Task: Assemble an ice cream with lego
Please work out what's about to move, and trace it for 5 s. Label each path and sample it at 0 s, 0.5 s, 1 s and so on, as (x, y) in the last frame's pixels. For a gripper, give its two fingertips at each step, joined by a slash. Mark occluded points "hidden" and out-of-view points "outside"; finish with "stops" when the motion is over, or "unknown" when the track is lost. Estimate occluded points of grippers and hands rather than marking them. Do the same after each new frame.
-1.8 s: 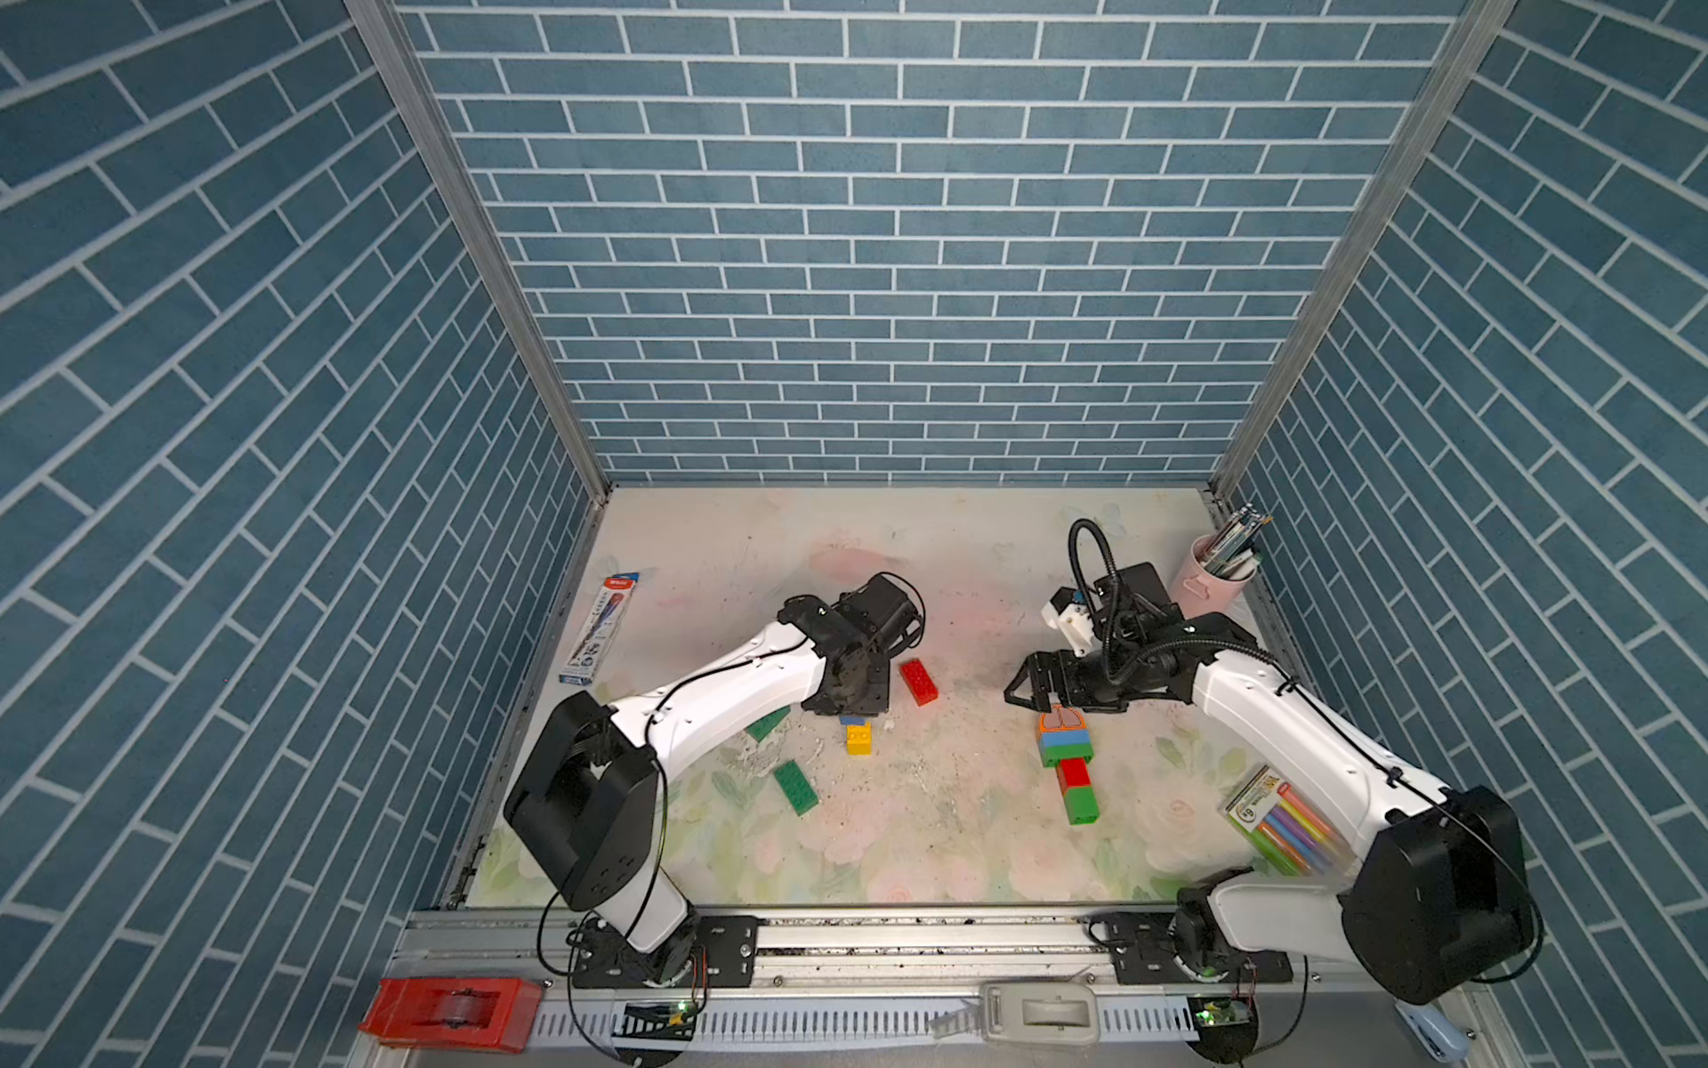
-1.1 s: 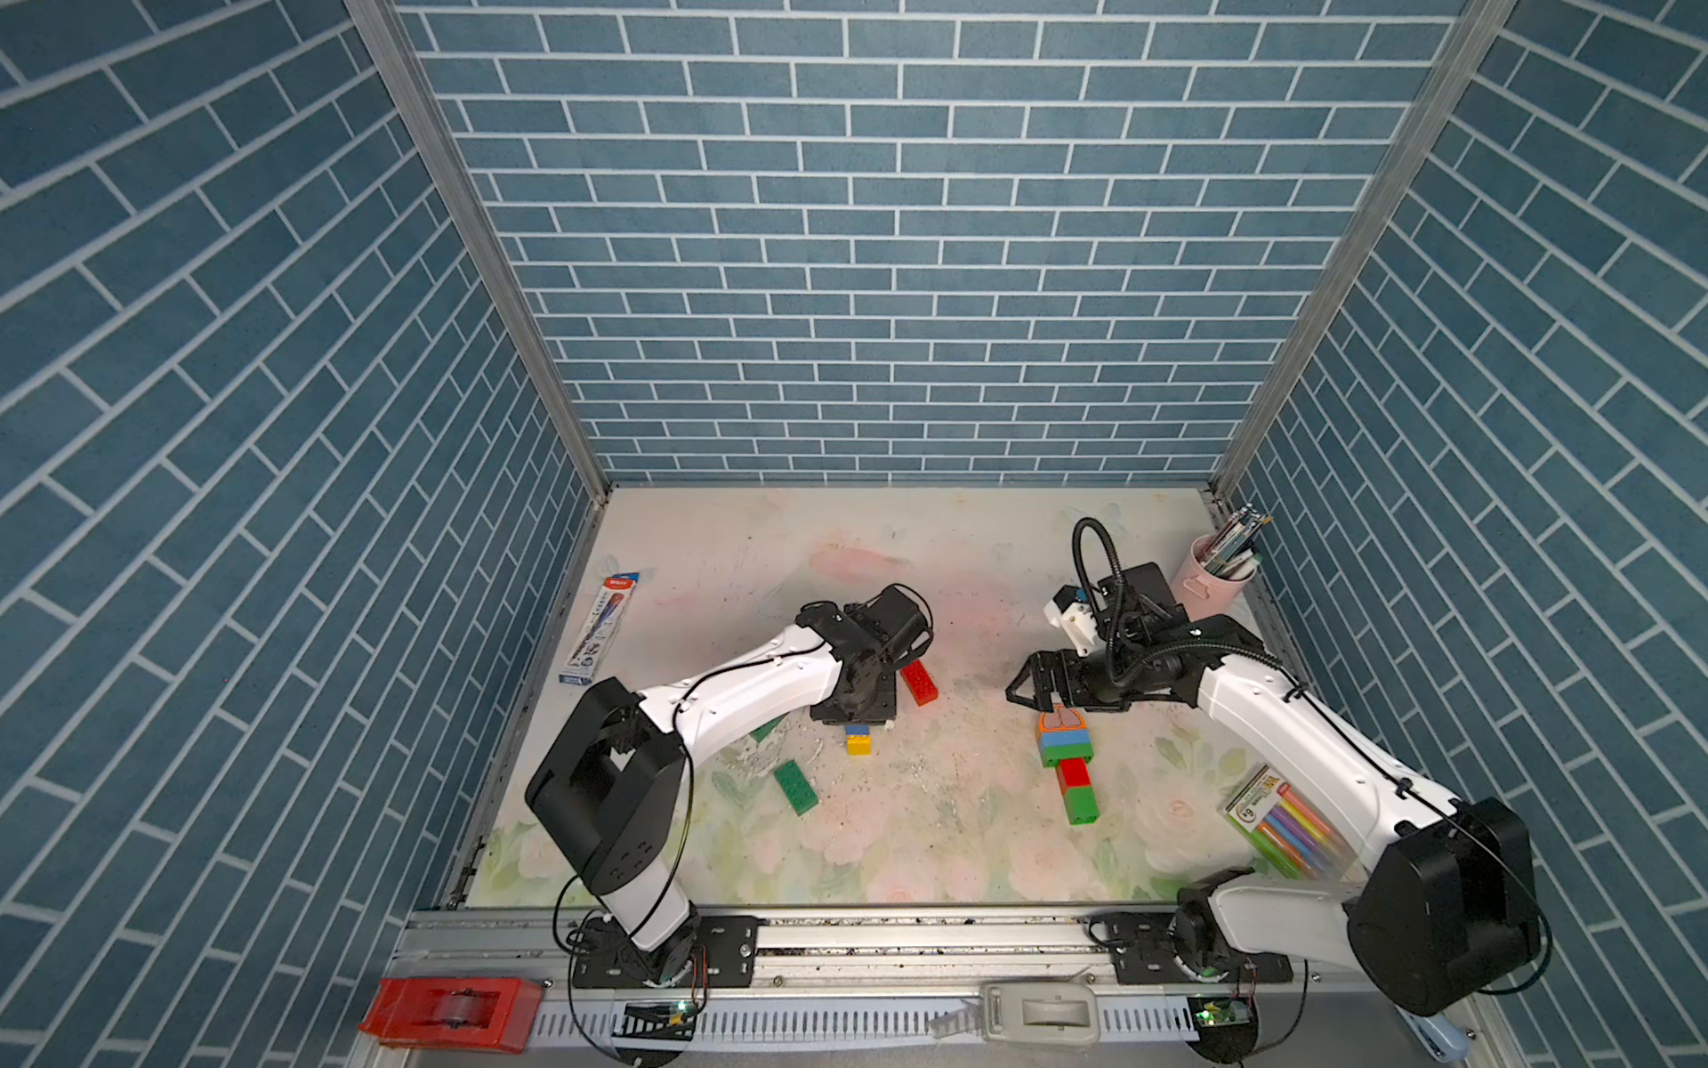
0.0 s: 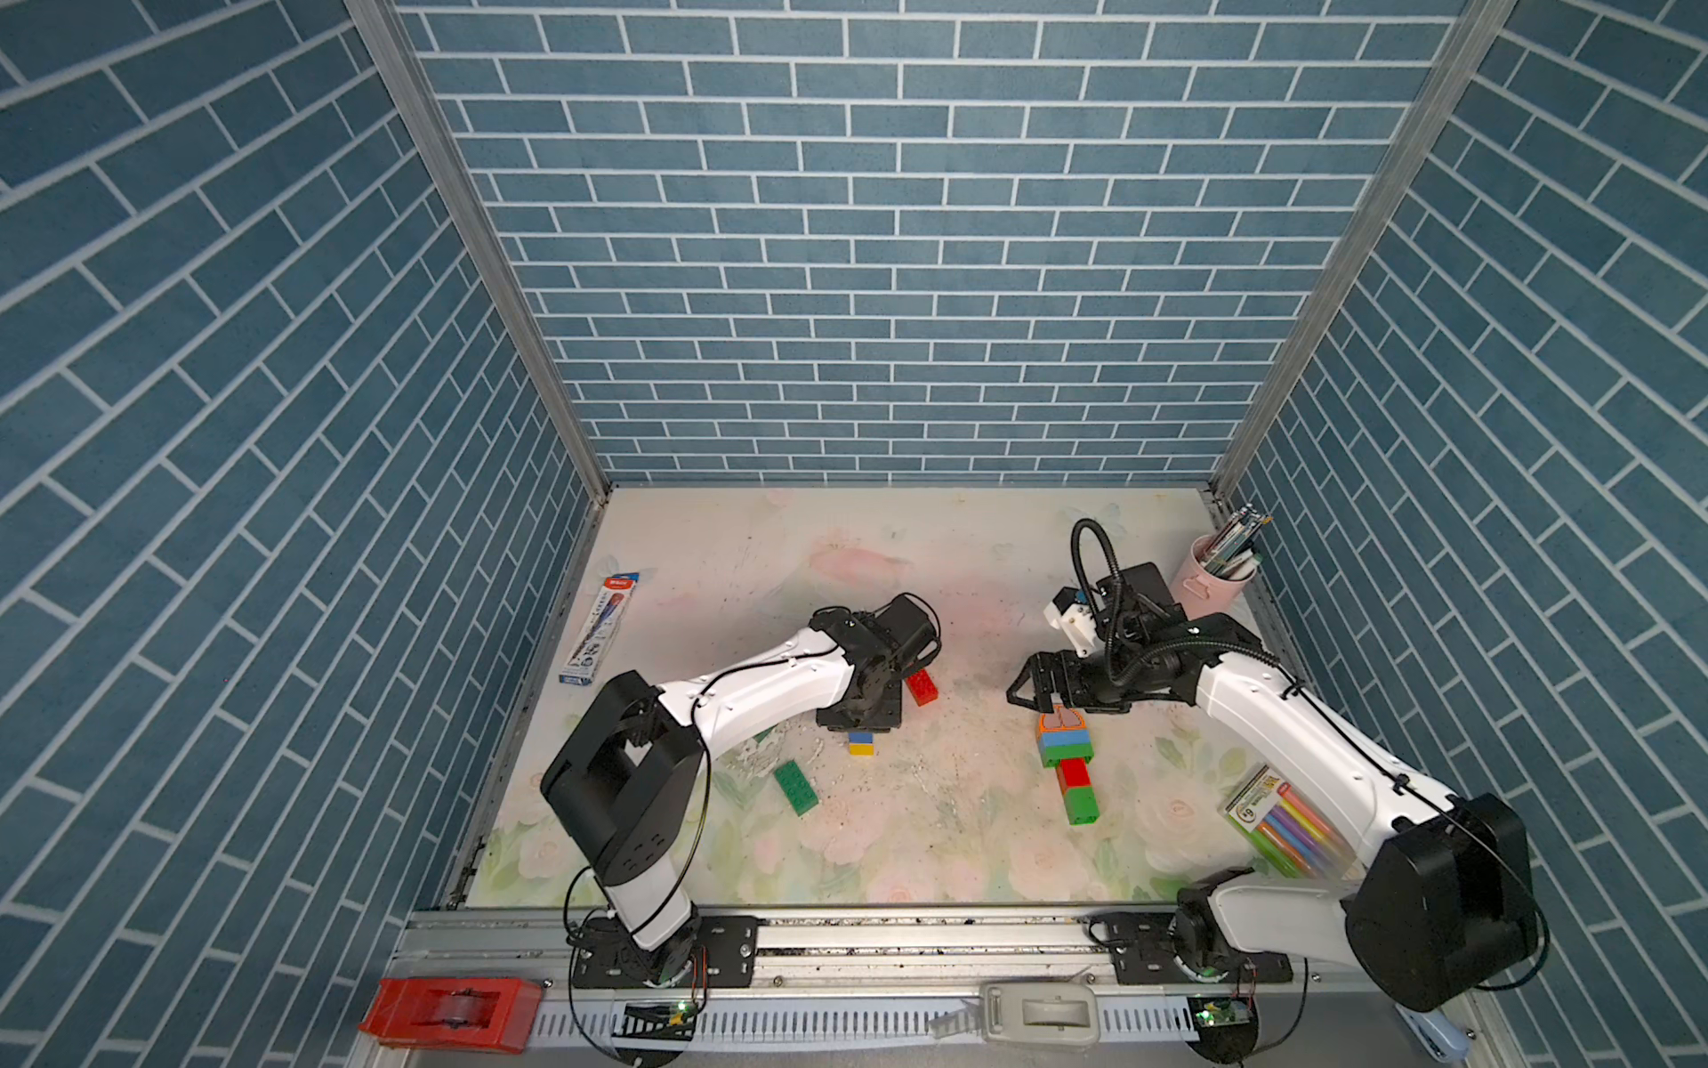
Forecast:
robot's left gripper: (850, 720)/(874, 721) (850, 721)/(874, 723) (850, 720)/(874, 721) (838, 718)/(880, 722) (794, 691)/(868, 688) (747, 719)/(812, 691) (741, 738)/(790, 701) (749, 735)/(793, 699) (750, 733)/(788, 700) (750, 732)/(787, 704) (801, 690)/(848, 684)

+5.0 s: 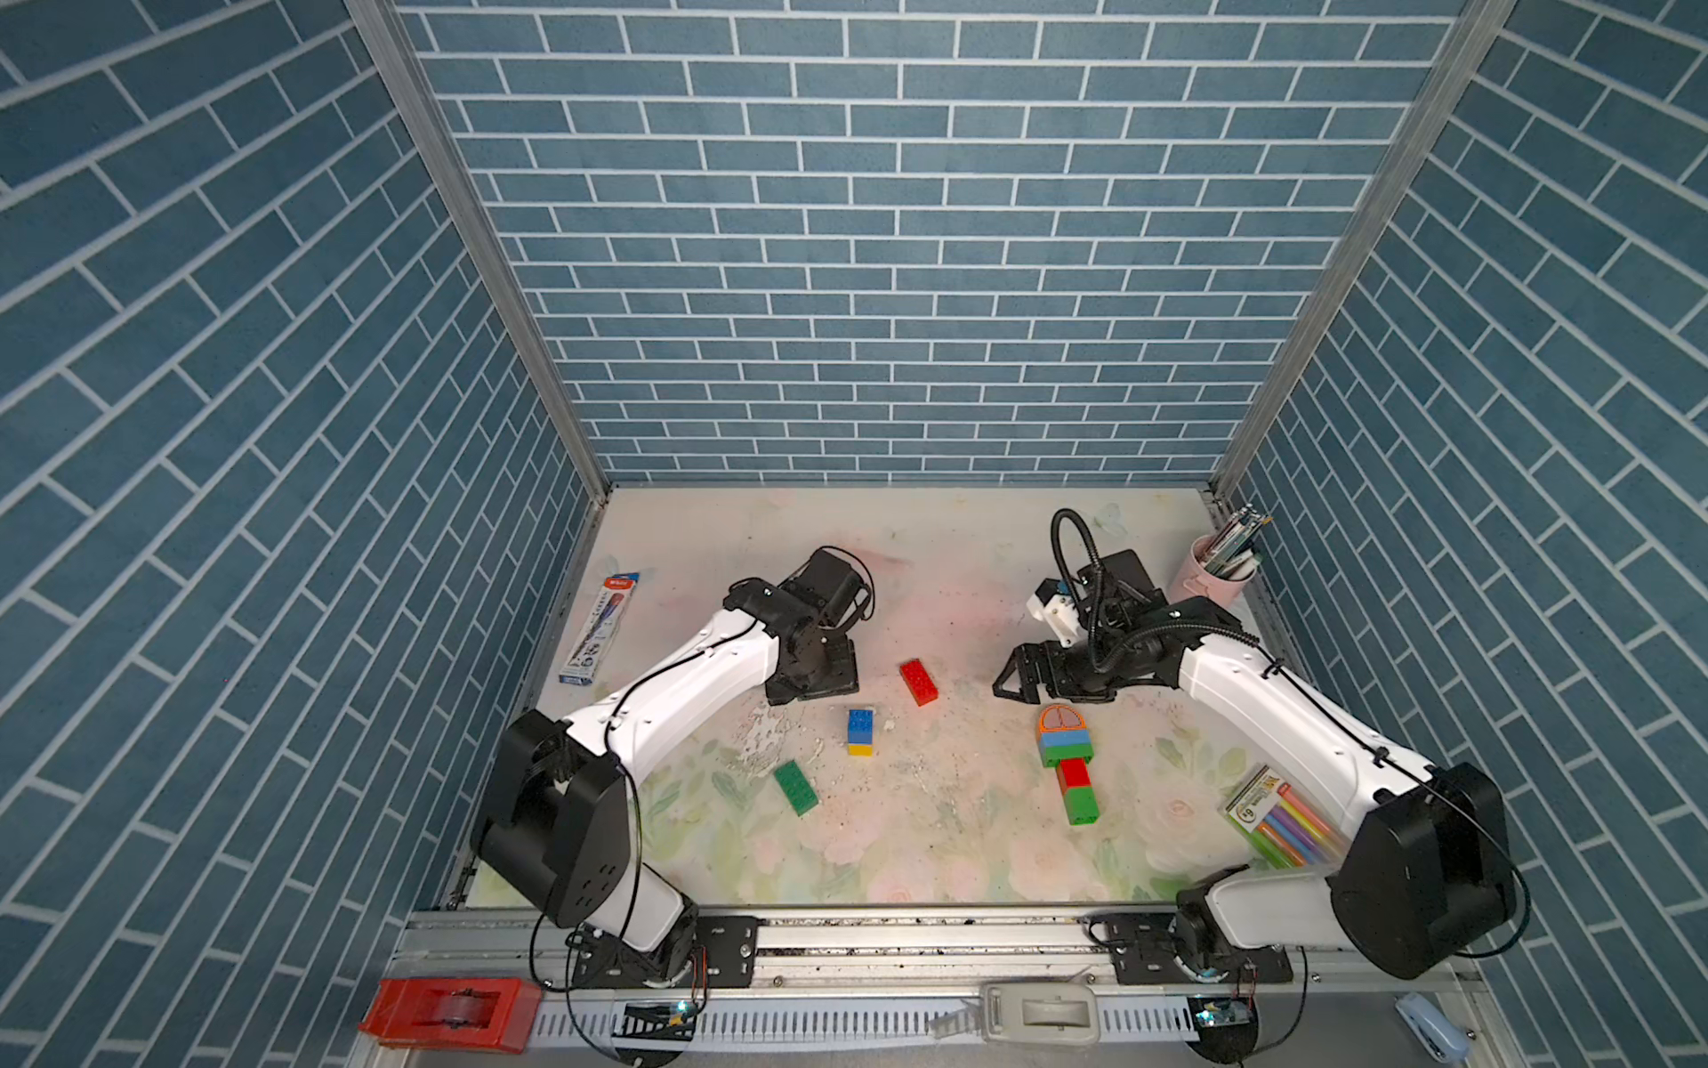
robot's left gripper: (797, 689)/(844, 681) (833, 699)/(881, 702) (839, 712)/(886, 717) stops

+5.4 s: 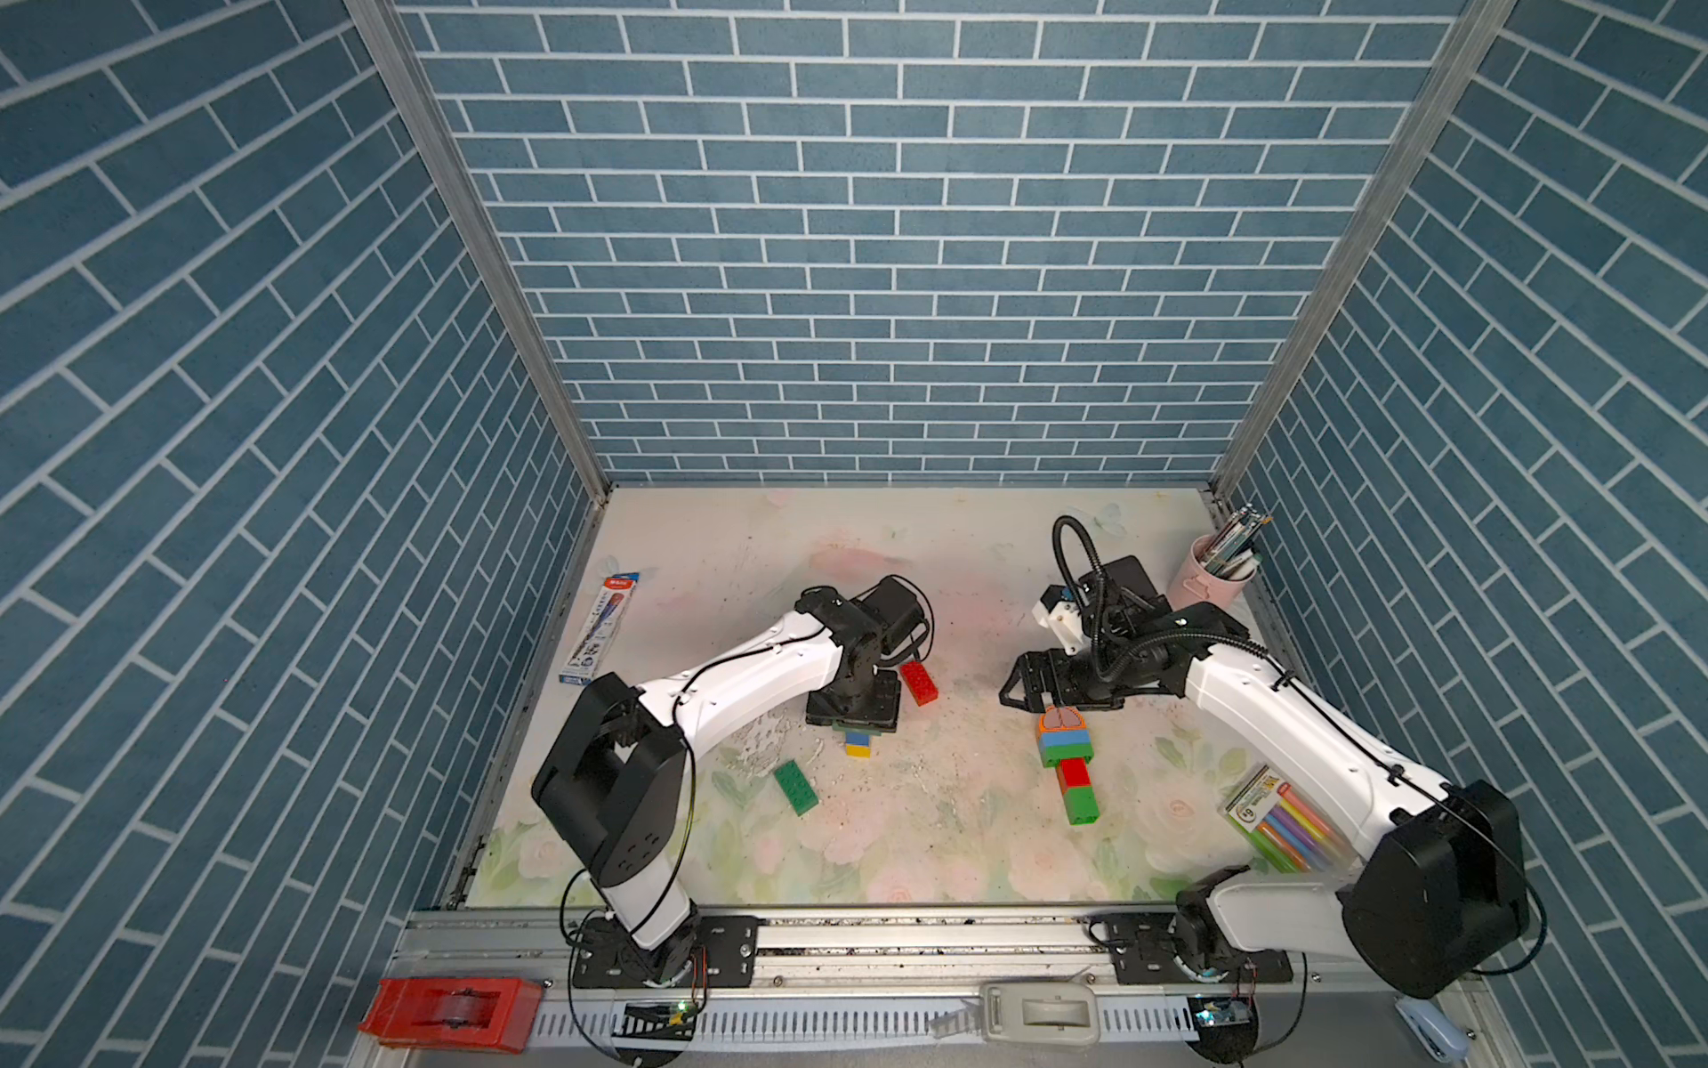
robot's left gripper: (836, 721)/(884, 725) (824, 724)/(893, 730) (761, 737)/(839, 742) (743, 795)/(817, 805) (752, 797)/(823, 809) (736, 791)/(807, 794) (729, 764)/(798, 764) (730, 758)/(798, 756) (743, 775)/(792, 770) (731, 792)/(784, 783) (728, 789)/(788, 778)
robot's right gripper: (1001, 699)/(1055, 698) (1002, 699)/(1055, 699) (1004, 698)/(1057, 697) (1006, 696)/(1059, 694) (1008, 696)/(1062, 695) (1008, 692)/(1062, 690) (1008, 692)/(1062, 690) (1008, 692)/(1062, 690) (1005, 697)/(1059, 694) (943, 736)/(994, 714) (890, 749)/(939, 714)

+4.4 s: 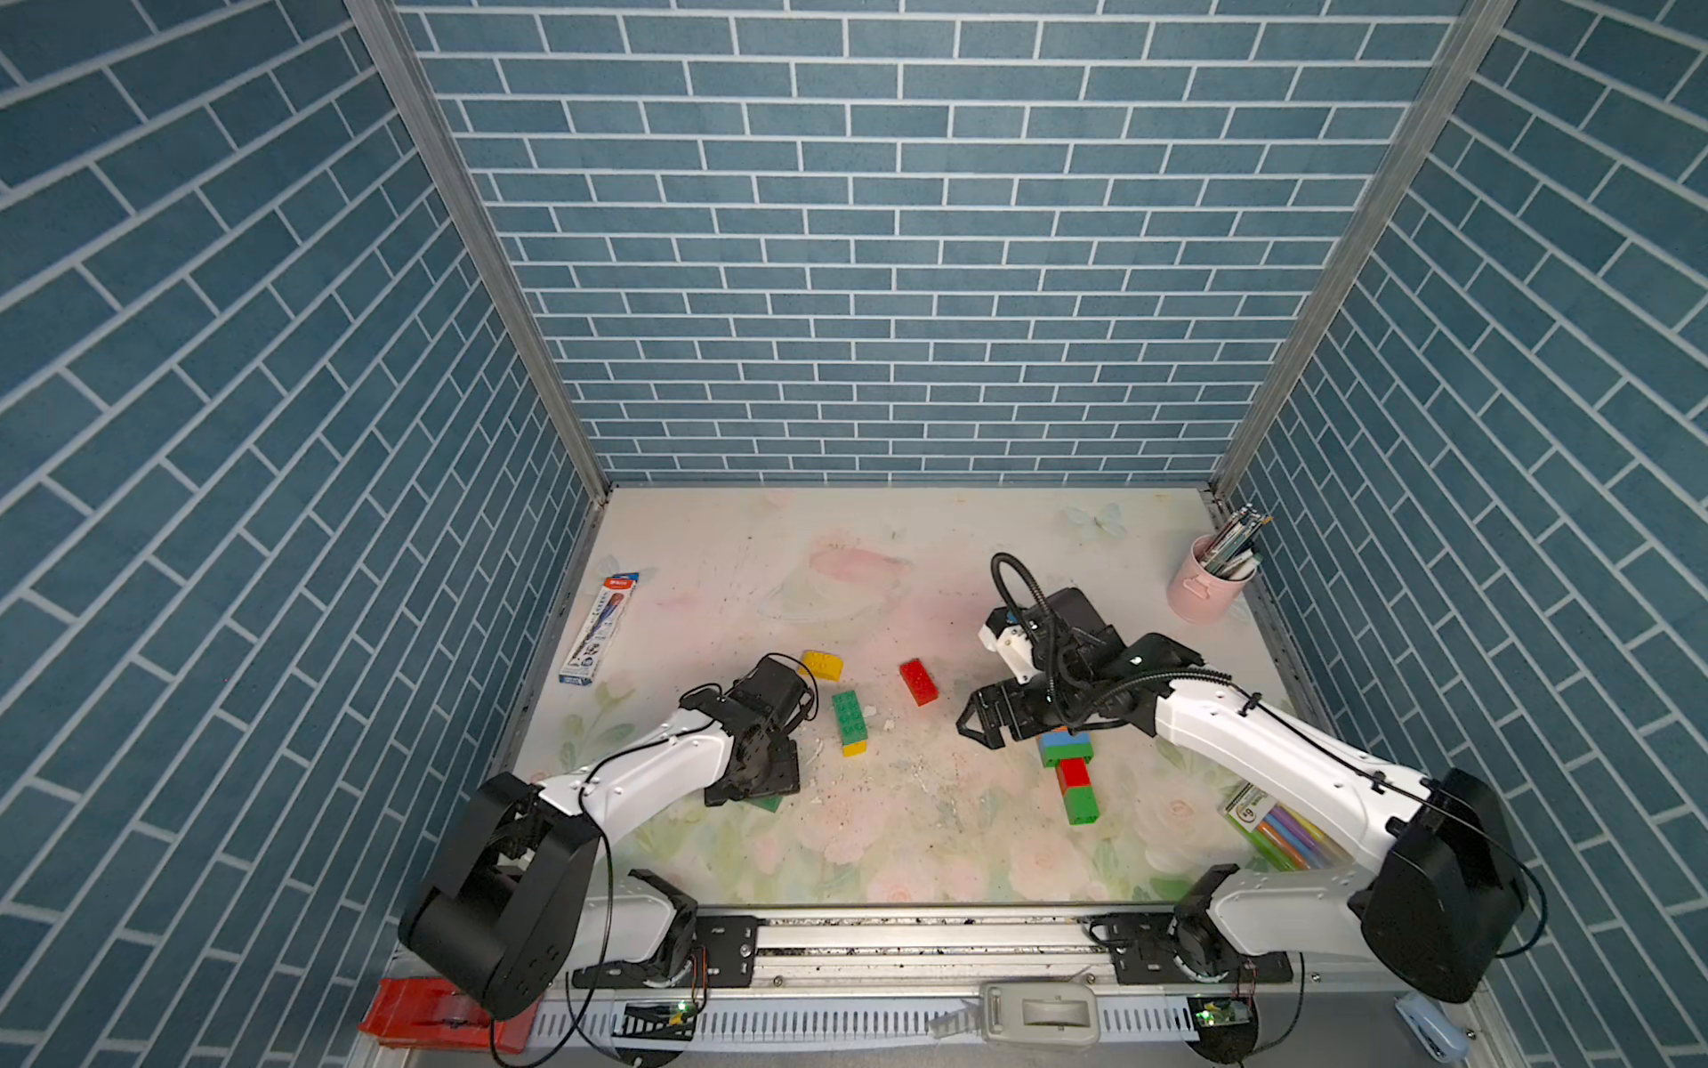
robot's left gripper: (732, 789)/(784, 781) (730, 791)/(788, 779) (728, 788)/(786, 778) (728, 797)/(776, 781) (726, 799)/(774, 780) (726, 799)/(774, 780) (724, 802)/(772, 782) (721, 804)/(774, 783) (719, 808)/(776, 787) (726, 816)/(782, 799) (720, 840)/(758, 827)
robot's right gripper: (959, 728)/(1010, 711) (891, 751)/(941, 717) (871, 736)/(922, 699) (845, 740)/(894, 697) (835, 732)/(884, 688) (826, 738)/(874, 692) (832, 735)/(879, 692) (856, 738)/(902, 694) (866, 735)/(913, 692) stops

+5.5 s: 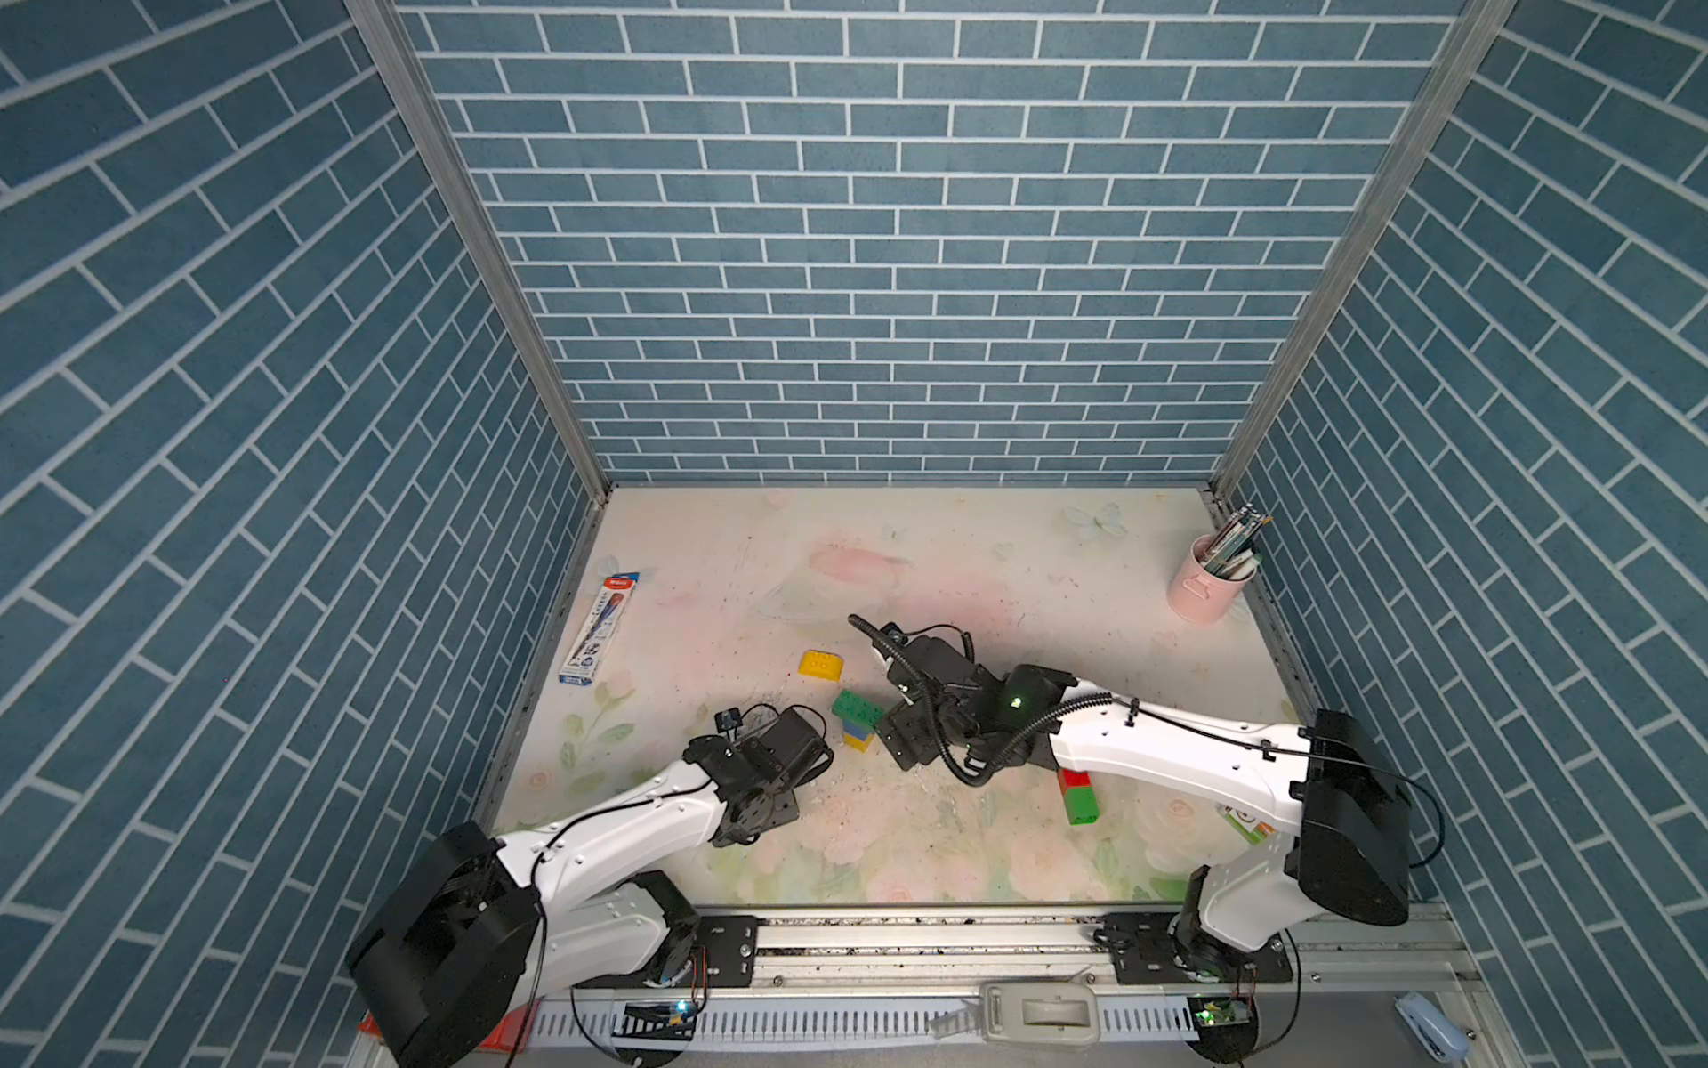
robot's left gripper: (736, 817)/(777, 802) (716, 797)/(784, 770) (726, 804)/(790, 780) (728, 805)/(784, 784) (730, 801)/(781, 782) (727, 774)/(775, 762) (769, 706)/(819, 711) (831, 694)/(876, 710) stops
robot's right gripper: (882, 728)/(933, 685) (884, 729)/(935, 686) (885, 729)/(936, 686) (886, 728)/(937, 686) (888, 731)/(940, 688) (896, 736)/(948, 697) (930, 747)/(982, 718) stops

